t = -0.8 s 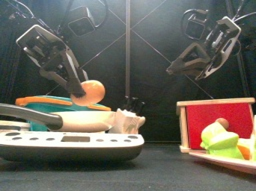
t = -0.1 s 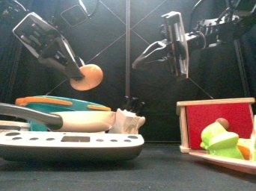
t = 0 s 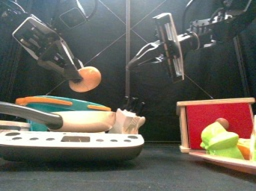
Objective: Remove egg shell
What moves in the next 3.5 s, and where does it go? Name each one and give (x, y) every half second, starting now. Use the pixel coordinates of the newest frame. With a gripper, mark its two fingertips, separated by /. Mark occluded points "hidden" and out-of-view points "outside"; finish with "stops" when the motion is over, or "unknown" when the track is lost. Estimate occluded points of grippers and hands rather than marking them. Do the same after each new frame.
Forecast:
tan toy eggshell half: (80, 82) (78, 75) (81, 70) (83, 68) (84, 68) (83, 69) stops
tan toy eggshell half: (92, 77) (88, 69) (91, 65) (93, 62) (93, 62) (94, 63) (95, 63) (96, 63)
left gripper: (81, 80)/(86, 74) (78, 73)/(81, 67) (83, 68)/(83, 64) (85, 64)/(84, 62) (86, 64)/(84, 63) (85, 66)/(83, 64) (83, 68)/(82, 65) (82, 69)/(81, 67)
right gripper: (127, 67)/(128, 69) (97, 57)/(108, 79) (91, 53)/(102, 76) (85, 51)/(96, 75) (81, 52)/(92, 77) (81, 54)/(92, 77) (84, 54)/(94, 76) (86, 54)/(96, 75)

